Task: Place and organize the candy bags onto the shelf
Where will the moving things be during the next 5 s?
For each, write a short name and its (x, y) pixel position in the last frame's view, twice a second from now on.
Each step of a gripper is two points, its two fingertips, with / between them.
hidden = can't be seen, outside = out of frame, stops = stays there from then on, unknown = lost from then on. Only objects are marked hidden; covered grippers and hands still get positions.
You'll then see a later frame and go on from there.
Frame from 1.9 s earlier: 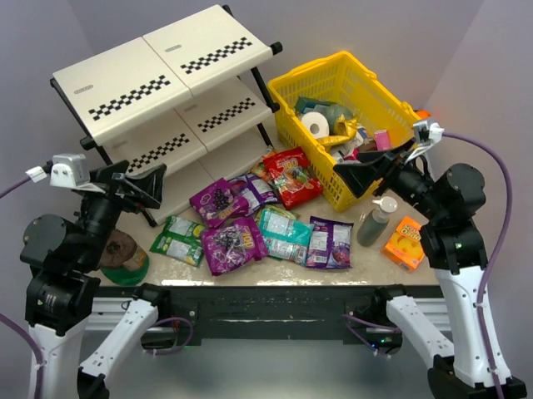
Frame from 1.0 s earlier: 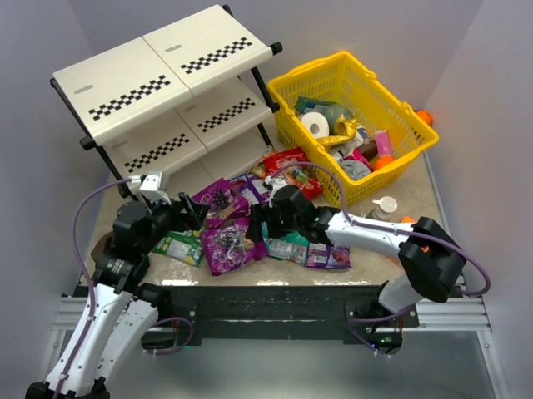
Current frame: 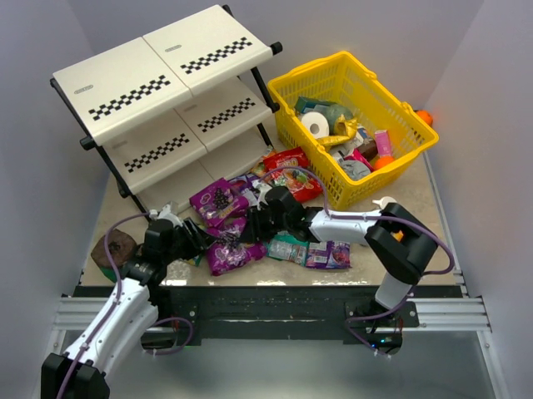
magenta grape candy bag: (234, 246) (236, 247) (249, 235) (220, 176) (226, 129) (228, 101) stops
robot's left gripper: (207, 244)/(216, 239) (203, 240)/(217, 233) (191, 224)/(208, 219) (173, 208)/(194, 211) (164, 209)/(186, 211) (162, 209)/(185, 210) (162, 209)/(185, 209) (160, 210)/(184, 209) (164, 209)/(190, 208) (170, 210)/(196, 209) (166, 210)/(191, 214)
robot's right gripper: (241, 240)/(246, 239) (245, 238)/(246, 238) (256, 227)/(256, 227) (229, 166)/(229, 166) (232, 111)/(232, 112) (243, 94)/(243, 94) (235, 99)/(235, 99) (234, 100)/(253, 116) (239, 109)/(265, 117) (232, 189)/(255, 191) (222, 205)/(241, 217)

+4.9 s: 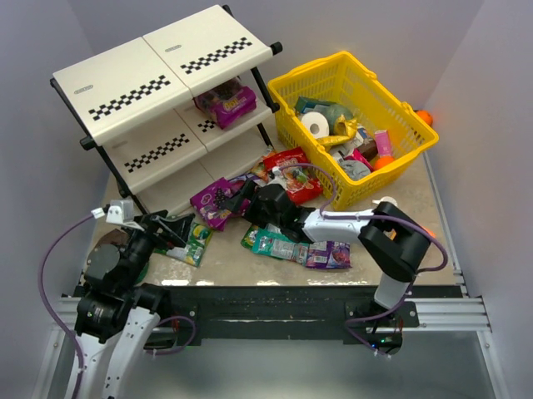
magenta grape candy bag: (219, 203) (218, 204) (219, 203) (226, 199) (224, 183) (184, 150) (163, 137) (179, 125) stops
robot's left gripper: (167, 210)/(192, 213) (165, 210)/(190, 215) (164, 210)/(190, 215) (165, 210)/(190, 214) (157, 211)/(183, 211) (147, 214)/(173, 211) (143, 216)/(168, 210) (142, 217)/(167, 210) (141, 217)/(166, 210) (141, 217)/(167, 209) (184, 201)/(207, 204)
robot's right gripper: (223, 205)/(242, 215) (218, 206)/(231, 219) (224, 208)/(224, 209) (229, 201)/(229, 201) (236, 189)/(236, 189) (193, 150)/(193, 150) (169, 137)/(169, 137) (181, 125)/(182, 126) (179, 114)/(190, 126) (209, 133)/(223, 145) (286, 180)/(306, 186)

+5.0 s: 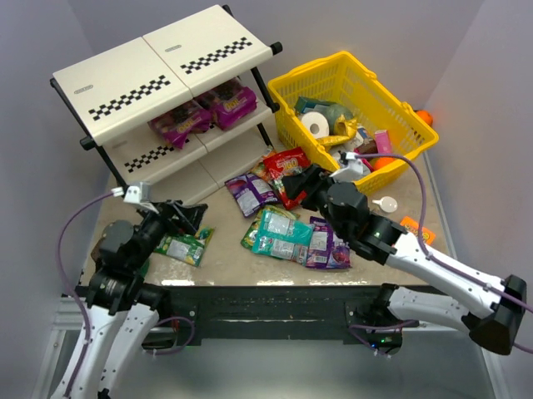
red candy bag: (292, 177) (292, 177) (292, 177) (292, 177) (288, 179) (278, 184) (260, 205) (243, 225) stops
robot's left gripper: (182, 201)/(205, 204) (220, 196)/(240, 201) (257, 208)/(281, 211) (275, 195)/(294, 195) (275, 192)/(288, 192) (284, 189)/(284, 189) (261, 195)/(261, 195) (228, 240)/(237, 237) (231, 240)/(231, 240) stops
robot's right gripper: (283, 178)/(303, 184) (305, 199)/(326, 204) (315, 200)/(336, 206) (323, 206)/(344, 212) (322, 208)/(343, 214) (322, 211)/(342, 218) (296, 219)/(317, 224) (277, 233)/(296, 239) (257, 247)/(277, 253) (244, 239)/(260, 247) (246, 235)/(256, 242)

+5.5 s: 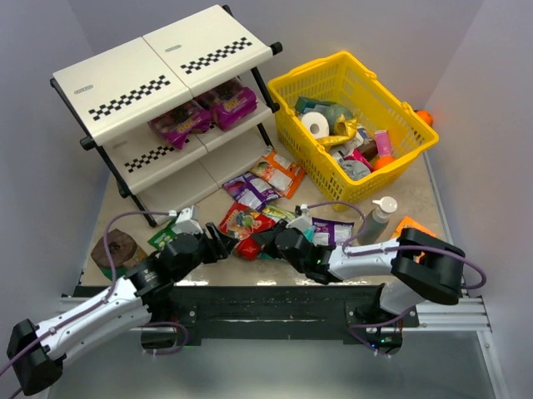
red candy bag: (247, 229) (246, 211) (198, 176) (155, 164) (139, 149) (135, 144) (136, 148) stops
robot's left gripper: (222, 242)/(236, 239) (178, 215)/(199, 210) (110, 204)/(132, 194) (85, 198)/(112, 184) (72, 197)/(97, 182) (74, 196)/(100, 180) (74, 198)/(100, 182) (74, 200)/(100, 184) (74, 201)/(99, 185) (75, 204)/(100, 188) (83, 204)/(110, 189)
robot's right gripper: (253, 235)/(254, 236) (257, 221)/(259, 222) (215, 182)/(216, 182) (163, 172)/(164, 172) (146, 150)/(148, 150) (135, 135)/(137, 136) (140, 153)/(141, 154) (132, 154)/(142, 162) (142, 164)/(151, 170) (140, 168)/(142, 169) (158, 180)/(178, 191)

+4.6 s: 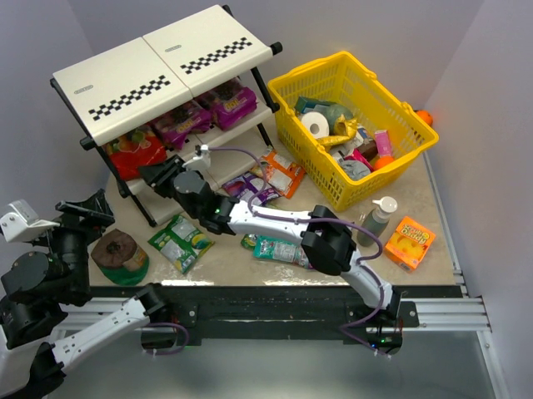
teal candy bag: (283, 240) (283, 240) (283, 240) (283, 240) (283, 240) (283, 240) (283, 242) (285, 242) (287, 242) (281, 233) (245, 205)
robot's left gripper: (75, 205)/(100, 188) (89, 203)/(119, 189) (171, 212)/(202, 211) (221, 226)/(246, 230) (254, 221)/(271, 227) (262, 233)/(271, 237) (256, 240)/(263, 242) (258, 239)/(264, 240) (253, 240)/(260, 242) (235, 217)/(253, 220) (202, 203)/(230, 209)
robot's right gripper: (139, 168)/(144, 172) (165, 183)/(186, 192) (239, 227)/(263, 226) (291, 230)/(318, 236) (299, 243)/(323, 248) (293, 244)/(314, 248) (292, 243)/(314, 248) (293, 245)/(309, 249) (302, 248)/(305, 249) (298, 240)/(301, 241) (263, 208)/(266, 208)

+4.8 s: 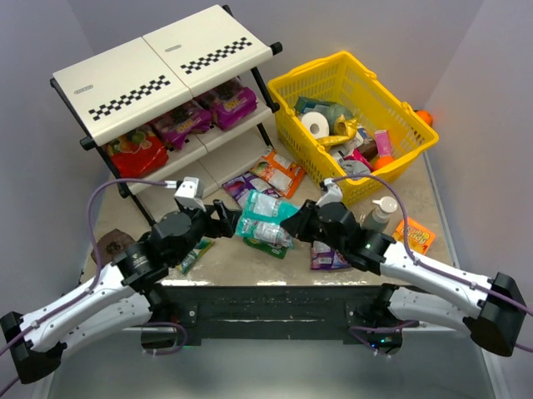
teal candy bag: (268, 219) (208, 183) (184, 182) (173, 187) (163, 193) stops
robot's left gripper: (215, 206)/(239, 210) (186, 204)/(214, 213) (181, 210)/(205, 225) (181, 210)/(206, 226) (180, 210)/(205, 225) (180, 209)/(205, 224) (179, 209)/(204, 224) (179, 209)/(204, 223) (178, 209)/(204, 223) (177, 210)/(205, 216) (175, 214)/(205, 214)
robot's right gripper: (282, 224)/(286, 224) (223, 185)/(226, 186) (192, 180)/(195, 181) (176, 185)/(178, 187) (167, 194)/(169, 196) (168, 188)/(177, 197) (173, 195)/(175, 197) (165, 193)/(168, 195) (168, 193)/(179, 203) (190, 211)/(212, 222) (203, 245)/(218, 253)

